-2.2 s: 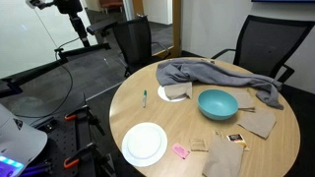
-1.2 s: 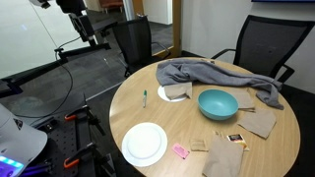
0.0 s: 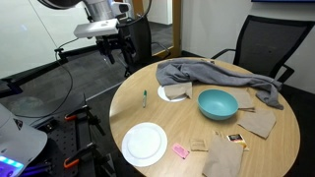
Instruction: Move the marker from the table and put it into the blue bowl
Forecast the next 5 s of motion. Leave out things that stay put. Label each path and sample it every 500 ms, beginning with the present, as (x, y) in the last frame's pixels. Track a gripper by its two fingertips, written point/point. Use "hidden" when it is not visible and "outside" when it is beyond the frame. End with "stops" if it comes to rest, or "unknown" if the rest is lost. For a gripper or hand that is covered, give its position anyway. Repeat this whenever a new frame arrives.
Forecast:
green-capped marker: (145, 99) (145, 99) (145, 99) (145, 99) (145, 99) (145, 99) (145, 99) (144, 99) (143, 98) (142, 98) (147, 88)
gripper: (133, 61)/(115, 63) (137, 75)/(119, 77) (142, 85)/(124, 88) (141, 87)/(124, 89) (144, 89)/(126, 92) (146, 93)/(129, 95) (148, 95)/(132, 97) (149, 96)/(134, 98) (145, 98)/(139, 99) (144, 97)/(141, 97) (148, 89)/(146, 89)

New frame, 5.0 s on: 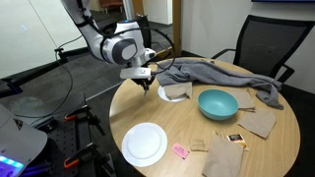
green-capped marker: (147, 88) (157, 81) (169, 77) (182, 74) (188, 74) (195, 76) (211, 80) (218, 86) (220, 92) (219, 108) (219, 108)
gripper: (148, 89)/(146, 89) (159, 79)/(156, 79) (168, 77)/(166, 76) (182, 77)/(180, 76) (190, 76)/(188, 75) (194, 77)/(192, 76) (215, 81)/(213, 80) (222, 88)/(220, 86) (220, 94)/(218, 92) (221, 98)/(215, 93) (230, 93)/(217, 83)

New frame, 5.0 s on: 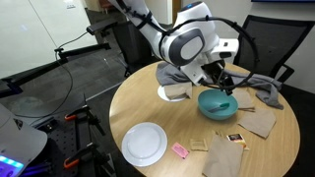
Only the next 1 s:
gripper: (230, 93)/(217, 83) (238, 75)/(223, 65) (226, 64)/(211, 55)

